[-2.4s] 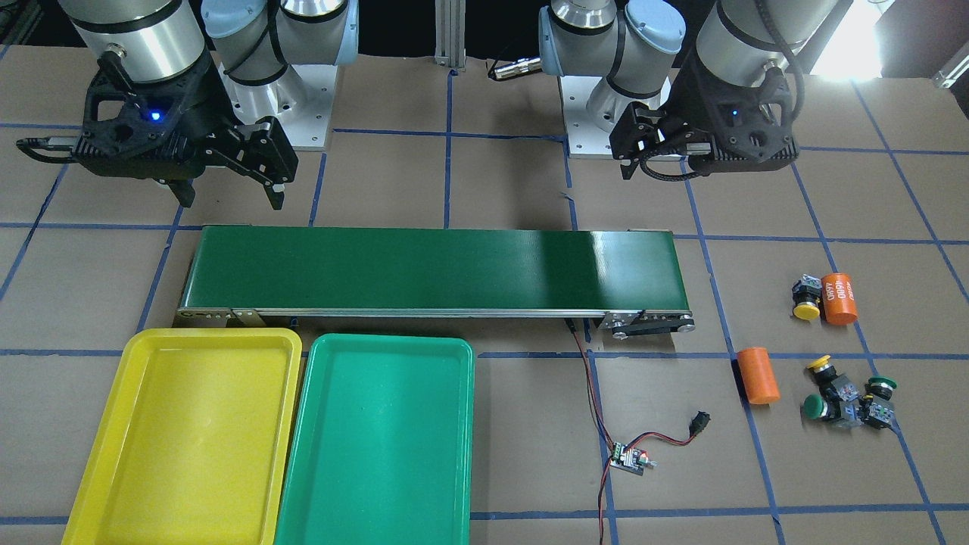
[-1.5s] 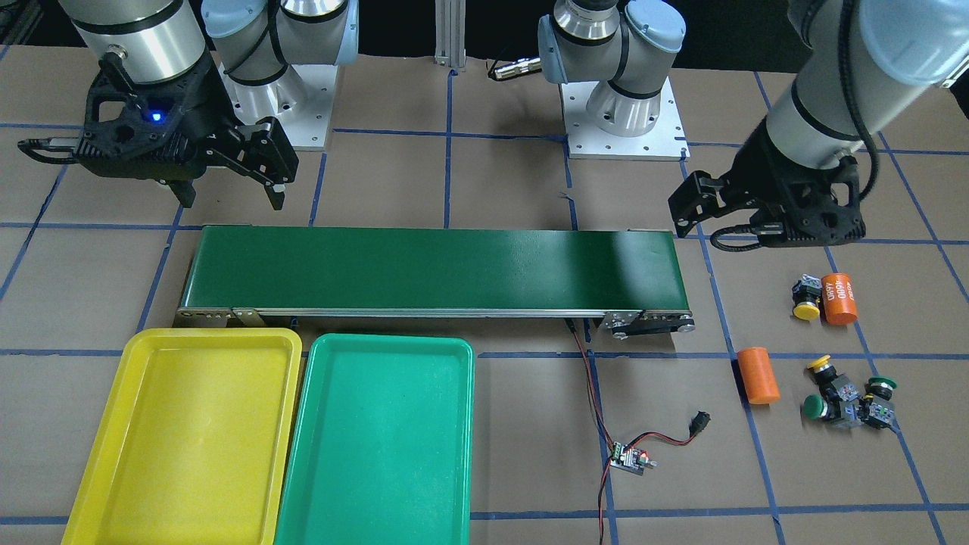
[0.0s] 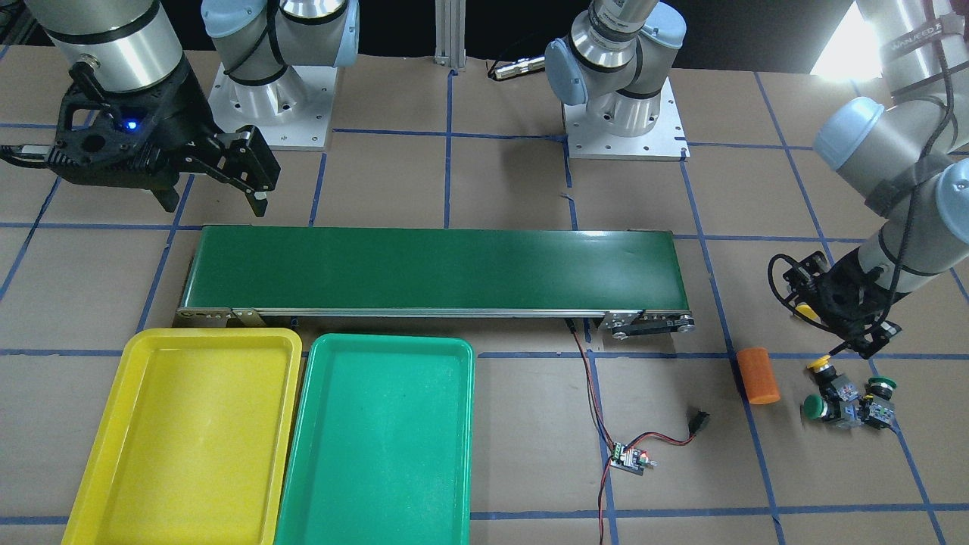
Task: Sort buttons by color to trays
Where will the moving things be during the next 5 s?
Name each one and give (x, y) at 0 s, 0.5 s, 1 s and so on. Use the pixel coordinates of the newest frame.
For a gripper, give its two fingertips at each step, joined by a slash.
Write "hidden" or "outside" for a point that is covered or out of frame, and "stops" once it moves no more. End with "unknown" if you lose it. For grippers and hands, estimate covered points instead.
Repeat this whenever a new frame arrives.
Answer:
plain orange cylinder: (757, 375) (757, 375) (757, 375) (757, 375) (759, 376) (760, 377) (760, 378) (760, 378) (760, 378) (759, 368) (757, 336)
robot's left gripper: (828, 351)/(785, 305) (789, 365)/(765, 315) (774, 375)/(755, 324) (776, 387)/(757, 337) (773, 392)/(755, 343) (776, 397)/(757, 347) (777, 401)/(758, 351) (777, 403)/(757, 353) (767, 406)/(748, 356) (770, 401)/(750, 355) (779, 368)/(744, 324)

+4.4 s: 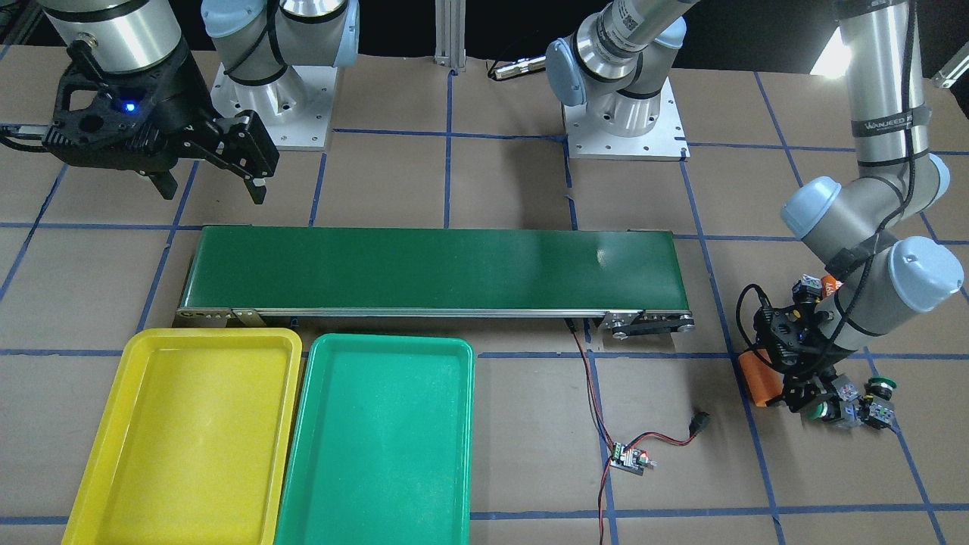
plain orange cylinder: (760, 377) (757, 345) (738, 312) (683, 279) (639, 258) (618, 258) (596, 259) (586, 263) (577, 268) (567, 266) (557, 265)
robot's left gripper: (767, 403)/(748, 357) (778, 381)/(748, 336) (761, 328)/(716, 292) (703, 277)/(655, 257) (653, 259)/(606, 253) (630, 252)/(584, 250) (649, 252)/(596, 251) (747, 296)/(692, 297) (821, 369)/(766, 362) (861, 418)/(807, 405) (878, 428)/(824, 412)
robot's right gripper: (260, 199)/(178, 195) (260, 199)/(178, 195) (260, 199)/(178, 195) (261, 199)/(179, 195) (260, 199)/(179, 195) (261, 200)/(179, 195) (264, 198)/(182, 194) (280, 215)/(206, 211) (310, 211)/(249, 208) (316, 223)/(258, 219) (318, 224)/(260, 226)

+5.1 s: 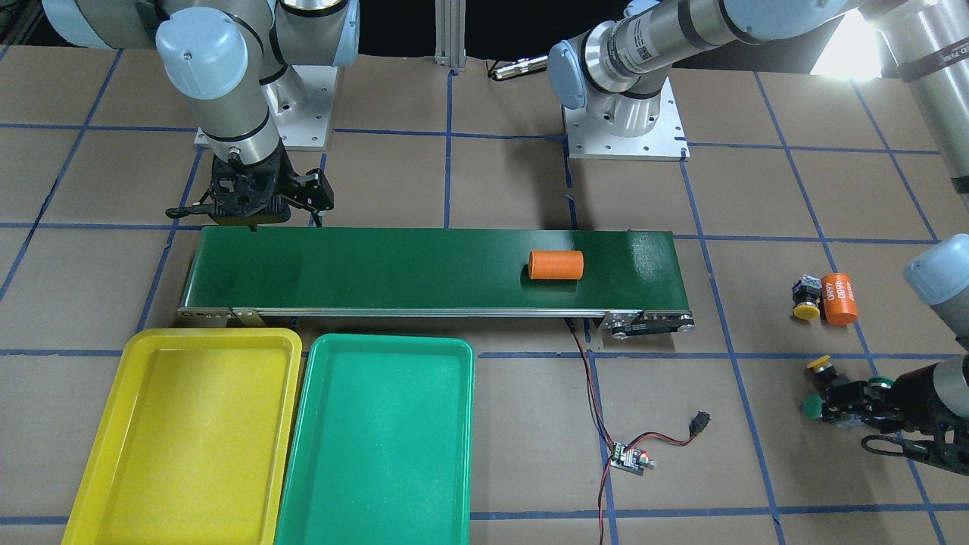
plain orange cylinder: (556, 265) (546, 265) (536, 265) (525, 265) (514, 265) (503, 265) (492, 265) (481, 265) (469, 265) (458, 265) (447, 265)
green push button: (831, 409) (831, 408) (830, 407) (786, 372) (727, 325) (669, 278) (632, 264) (608, 266) (589, 268) (579, 268) (569, 268)
robot's left gripper: (877, 428)/(824, 412) (868, 426)/(816, 410) (853, 419)/(804, 404) (843, 412)/(803, 401) (816, 368)/(775, 362) (709, 285)/(665, 286) (624, 245)/(581, 247) (612, 260)/(569, 256) (641, 264)/(587, 259) (745, 293)/(689, 294) (889, 362)/(827, 353)
robot's right gripper: (318, 223)/(260, 227) (314, 214)/(262, 241) (304, 210)/(272, 253) (302, 207)/(287, 254) (300, 206)/(288, 253) stops

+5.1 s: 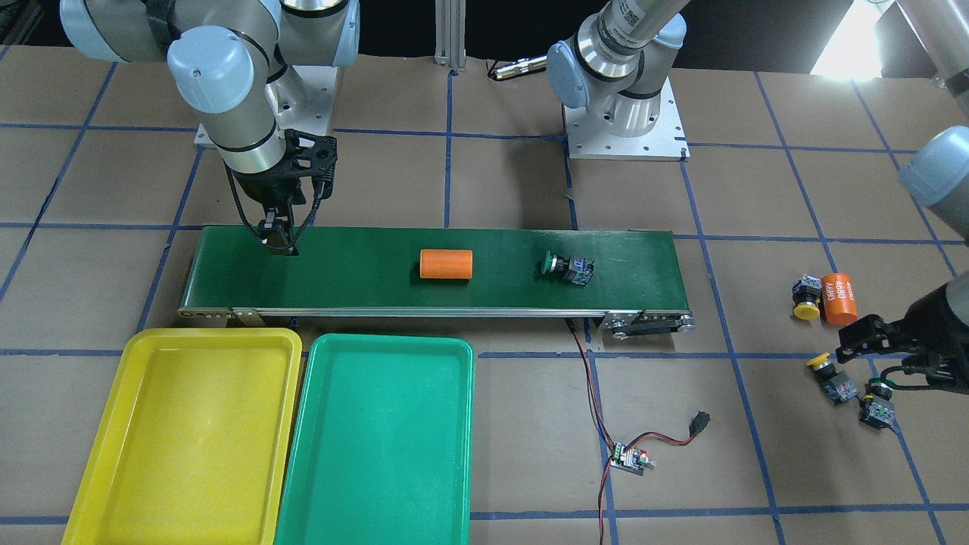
plain orange cylinder: (445, 265) (434, 264) (424, 263) (413, 263) (402, 263) (391, 263) (380, 263) (369, 263) (358, 263) (347, 263) (336, 263)
green push button: (568, 268) (557, 268) (546, 268) (536, 268) (525, 268) (515, 268) (505, 268) (494, 267) (483, 266) (473, 266) (462, 266)
green push button: (878, 403) (878, 403) (878, 403) (877, 401) (878, 393) (880, 385) (872, 373) (765, 321) (670, 280) (608, 262) (595, 262)
robot's left gripper: (899, 367)/(837, 356) (922, 389)/(866, 375) (915, 400)/(861, 383) (919, 405)/(866, 383) (905, 415)/(863, 396) (894, 410)/(873, 401) (875, 376)/(854, 366) (764, 311)/(742, 306) (663, 275)/(640, 275) (611, 258)/(590, 260) (606, 260)/(584, 263)
robot's right gripper: (302, 206)/(295, 253) (302, 206)/(295, 253) (302, 207)/(295, 254) (301, 210)/(294, 256) (301, 226)/(294, 272) (301, 227)/(294, 273) (302, 226)/(295, 272) (301, 227)/(293, 273) (283, 231)/(270, 278) (286, 230)/(273, 277) (297, 227)/(286, 273)

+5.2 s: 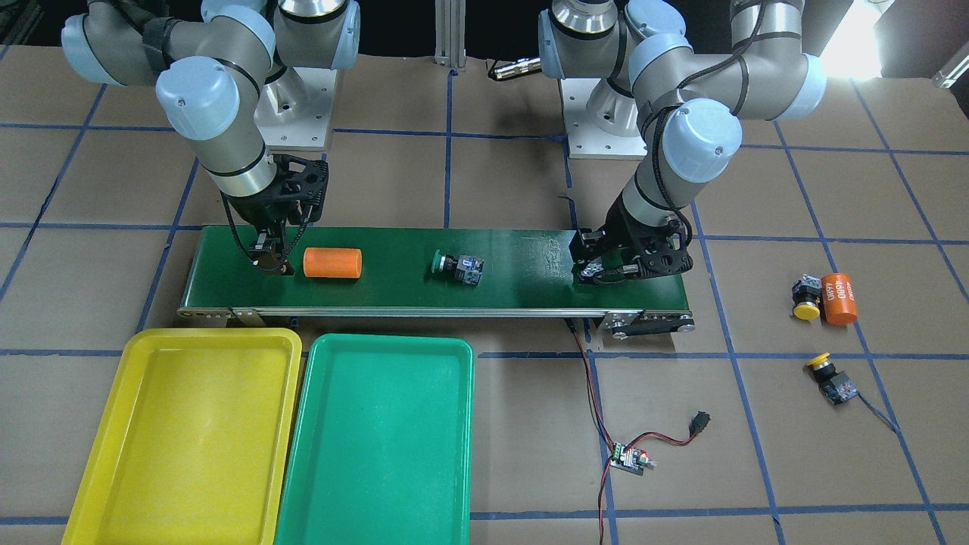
plain orange cylinder: (332, 263) (321, 263) (311, 262) (301, 262) (291, 262) (280, 262) (268, 262) (257, 262) (246, 261) (235, 261) (224, 260)
green push button: (457, 266) (447, 266) (437, 266) (427, 266) (417, 266) (407, 267) (396, 267) (385, 268) (374, 268) (364, 268) (354, 271)
green push button: (589, 262) (579, 261) (569, 259) (559, 259) (550, 260) (540, 260) (530, 260) (520, 259) (509, 259) (498, 259) (488, 259)
yellow push button: (831, 378) (831, 378) (831, 378) (831, 378) (831, 378) (819, 369) (795, 350) (771, 332) (704, 299) (616, 260) (587, 253)
robot's left gripper: (620, 260)/(582, 265) (692, 277)/(641, 288) (820, 335)/(769, 343) (874, 371)/(824, 379) (863, 384)/(816, 391) (842, 384)/(811, 387) (833, 376)/(813, 378) (803, 350)/(782, 351) (688, 286)/(665, 284) (612, 253)/(590, 248) (600, 255)/(579, 250)
robot's right gripper: (300, 226)/(290, 272) (300, 226)/(291, 272) (301, 226)/(291, 272) (301, 227)/(291, 273) (298, 228)/(288, 274) (291, 230)/(281, 276) (320, 231)/(314, 276) (340, 239)/(337, 285) (341, 240)/(338, 286) (342, 240)/(339, 286) (341, 249)/(339, 283)

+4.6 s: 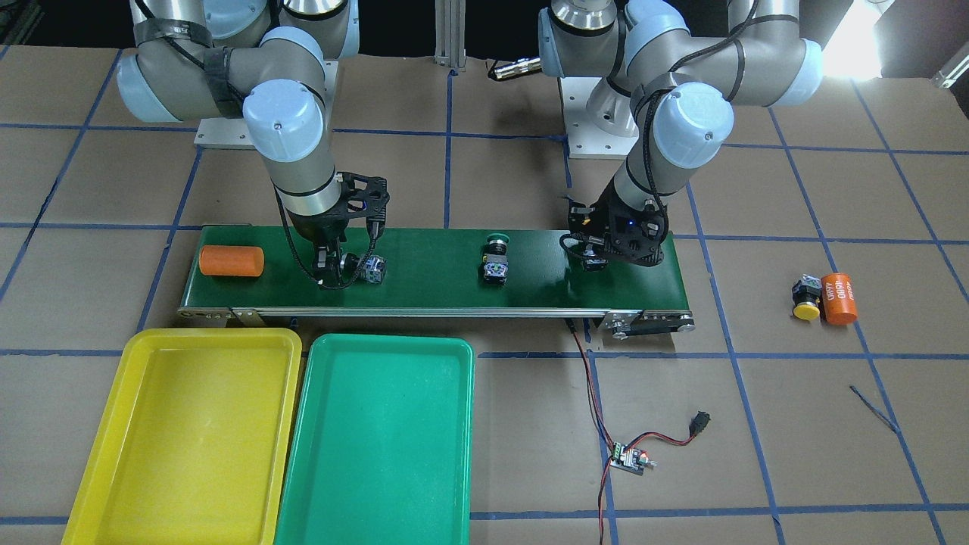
plain orange cylinder: (232, 260) (220, 260) (208, 261) (177, 269) (147, 277) (123, 283) stops
green push button: (360, 268) (352, 272) (344, 277) (350, 332) (356, 388) (360, 431) stops
green push button: (495, 259) (485, 259) (475, 259) (465, 258) (456, 258) (446, 257) (435, 257) (424, 257) (414, 257) (404, 257) (394, 257)
yellow push button: (591, 248) (586, 255) (581, 262) (571, 261) (562, 261) (552, 260) (541, 260) (532, 260) (522, 260) (513, 260) (503, 260)
orange cylinder with white print: (839, 298) (839, 298) (839, 298) (839, 298) (839, 298) (839, 298) (839, 298) (839, 298) (845, 300) (852, 302) (820, 287)
robot's left gripper: (603, 251)/(582, 246) (605, 262)/(582, 257) (658, 268)/(604, 261) (761, 268)/(706, 264) (812, 273)/(760, 262) (838, 294)/(786, 278) (866, 300)/(814, 282) (878, 311)/(827, 292) (870, 322)/(823, 303) (860, 318)/(831, 306) (850, 304)/(824, 291)
robot's right gripper: (342, 241)/(339, 286) (341, 256)/(340, 278) (334, 270)/(333, 286) (323, 323)/(321, 341) (326, 367)/(323, 396) (319, 334)/(312, 387) (297, 259)/(284, 309) (300, 225)/(284, 272) (313, 229)/(272, 267) (318, 242)/(260, 258) (322, 251)/(263, 255)

